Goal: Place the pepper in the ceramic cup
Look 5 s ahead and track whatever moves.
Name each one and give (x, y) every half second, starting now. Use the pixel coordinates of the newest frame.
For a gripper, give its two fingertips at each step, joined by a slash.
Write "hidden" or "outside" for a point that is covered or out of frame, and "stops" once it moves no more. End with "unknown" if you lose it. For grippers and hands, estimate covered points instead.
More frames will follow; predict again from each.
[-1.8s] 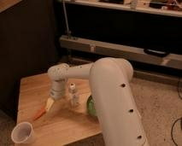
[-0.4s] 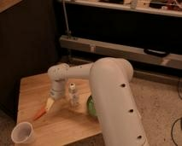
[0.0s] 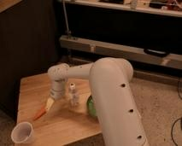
robot's right gripper: (47, 113)/(62, 102) (46, 112)/(60, 101) (36, 109)/(48, 93) (37, 107)/(48, 92) (40, 108)/(47, 90) (40, 106)/(42, 88) (38, 105)/(38, 88) (39, 105)/(35, 88) (41, 105)/(32, 89) (40, 111)/(31, 95) (40, 111)/(31, 95)

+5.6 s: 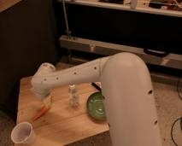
orange chili pepper: (43, 111) (43, 111) (43, 111) (43, 111) (43, 111) (43, 111) (42, 110) (41, 108) (36, 104) (33, 102) (28, 108)
robot's right gripper: (44, 108)/(30, 93) (42, 105)/(27, 93) (42, 109)/(26, 98) (44, 112)/(28, 103) (45, 114)/(30, 104) (44, 114)/(34, 107) (41, 112)/(37, 109) (41, 111)/(37, 108) (36, 106)/(31, 102) (31, 105)/(26, 102) (27, 110)/(20, 107)

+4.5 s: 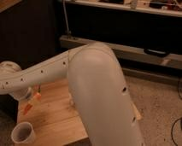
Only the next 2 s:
orange chili pepper: (33, 102) (28, 108) (27, 114) (23, 121) (25, 130)
robot's right gripper: (31, 105)/(26, 102) (27, 110)/(20, 107) (27, 117)/(20, 114) (28, 126)/(9, 120) (27, 130)/(5, 124)

